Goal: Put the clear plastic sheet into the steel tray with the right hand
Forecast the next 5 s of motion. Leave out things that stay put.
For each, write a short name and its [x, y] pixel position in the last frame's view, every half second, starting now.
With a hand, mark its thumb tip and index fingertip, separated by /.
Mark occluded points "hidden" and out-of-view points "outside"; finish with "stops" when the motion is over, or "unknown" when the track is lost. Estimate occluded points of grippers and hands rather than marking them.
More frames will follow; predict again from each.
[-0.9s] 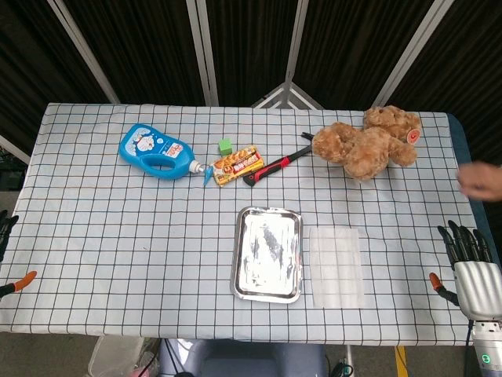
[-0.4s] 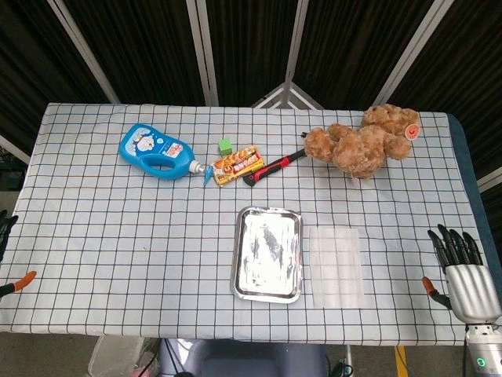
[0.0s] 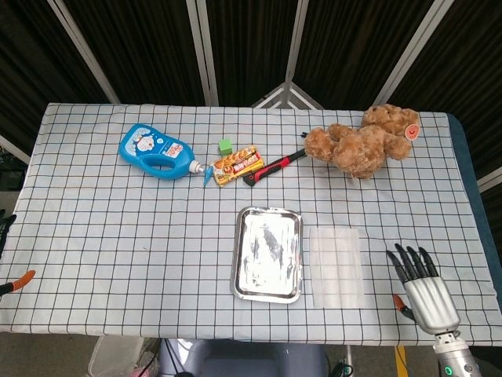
clear plastic sheet: [336, 268] [336, 268] [336, 268] [336, 268] [336, 268] [332, 266] [339, 264] [331, 260] [300, 257] [271, 261] [257, 265]
right robot hand: [394, 295]/[387, 251] [376, 317]/[361, 276] [371, 314]/[356, 273] [367, 309]/[354, 269] [364, 308]/[350, 266] [354, 303]/[342, 271] [344, 301]/[340, 286] [336, 291]/[336, 284] [318, 284]/[316, 276] [293, 292]/[289, 285] [278, 297]/[275, 290]

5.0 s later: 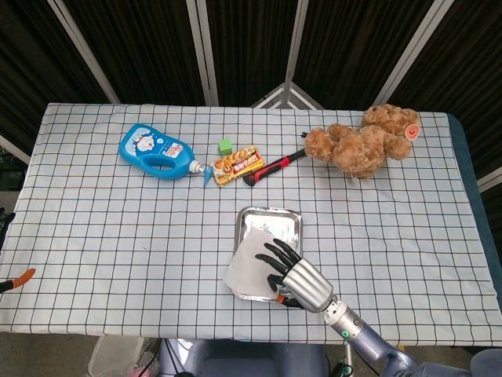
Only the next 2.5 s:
clear plastic sheet: [257, 265] [255, 258] [263, 255] [269, 254] [271, 255] [273, 255]
right robot hand: [278, 297]/[275, 290] [273, 289]/[269, 284] [281, 285]/[278, 280] [287, 285]/[281, 276] [290, 284]/[270, 259] [296, 280]/[277, 248]

